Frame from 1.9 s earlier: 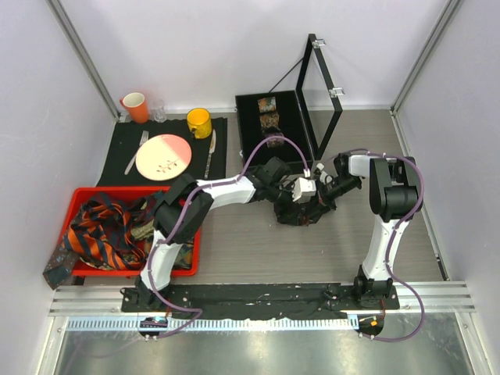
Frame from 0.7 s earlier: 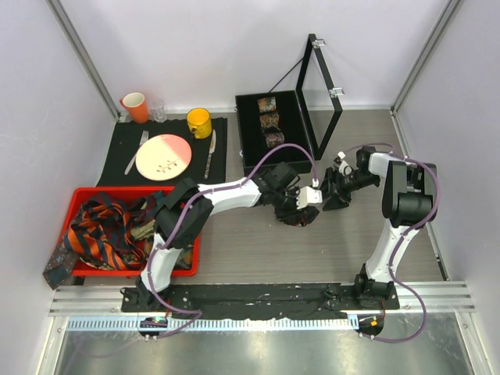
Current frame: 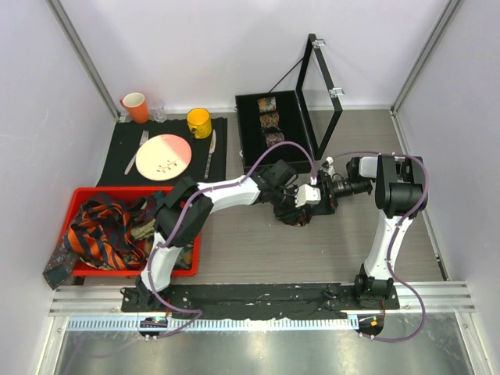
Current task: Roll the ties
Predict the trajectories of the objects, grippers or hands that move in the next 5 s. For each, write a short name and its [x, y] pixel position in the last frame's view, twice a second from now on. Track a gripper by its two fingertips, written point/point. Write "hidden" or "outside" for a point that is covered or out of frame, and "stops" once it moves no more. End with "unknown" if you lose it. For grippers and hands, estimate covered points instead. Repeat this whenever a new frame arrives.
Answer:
robot's left gripper: [293, 212]/[293, 220] [293, 212]/[294, 220] [292, 208]/[293, 222] [287, 204]/[290, 227] [288, 203]/[290, 226] [296, 214]/[296, 220] [294, 216]/[293, 223] [292, 214]/[292, 221] [291, 206]/[292, 213] stops
robot's right gripper: [302, 203]/[308, 214] [298, 208]/[304, 216] [302, 211]/[302, 211] [303, 211]/[304, 211] [302, 211]/[302, 211] [301, 213]/[301, 214] [303, 209]/[309, 214] [308, 217]/[308, 217] [308, 216]/[308, 216] [300, 205]/[306, 213] [294, 205]/[301, 215]

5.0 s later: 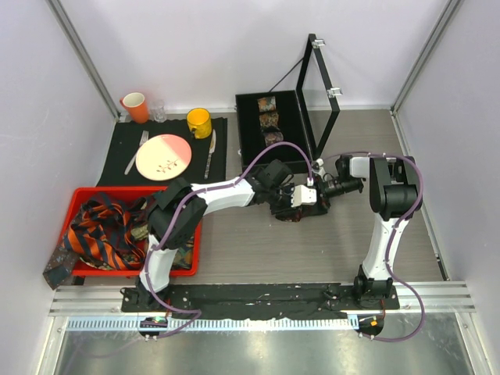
rolled dark red patterned tie: [289, 211] [288, 211] [296, 211] [303, 210] [307, 198] [291, 153] [287, 142] [282, 146] [278, 152] stops
robot's left gripper: [290, 206]/[290, 213] [289, 206]/[290, 213] [292, 202]/[293, 220] [284, 191]/[289, 215] [261, 174]/[273, 195] [221, 169]/[239, 176] [209, 166]/[227, 170] [205, 169]/[223, 171] [205, 170]/[222, 171] [205, 172]/[223, 172] [206, 168]/[223, 168]
robot's right gripper: [294, 205]/[301, 215] [296, 210]/[297, 212] [306, 211]/[306, 211] [314, 211]/[314, 211] [319, 201]/[319, 201] [303, 154]/[304, 153] [296, 133]/[296, 132] [284, 142]/[284, 142] [284, 149]/[284, 148] [282, 155]/[282, 155] [281, 156]/[282, 149]

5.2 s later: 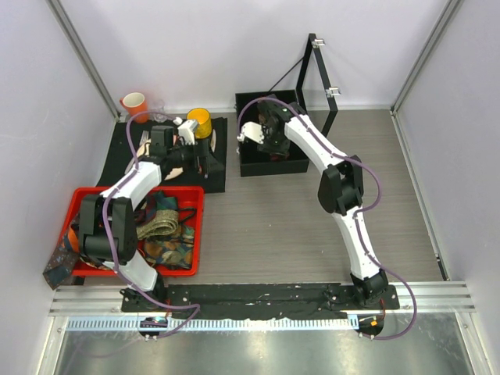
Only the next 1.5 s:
robot's left gripper: [206, 166]/[223, 166] [202, 155]/[220, 157] [179, 137]/[202, 144] [180, 169]/[203, 177]
robot's right gripper: [281, 155]/[282, 146] [276, 133]/[285, 112] [316, 103]/[338, 97] [333, 167]/[358, 166]

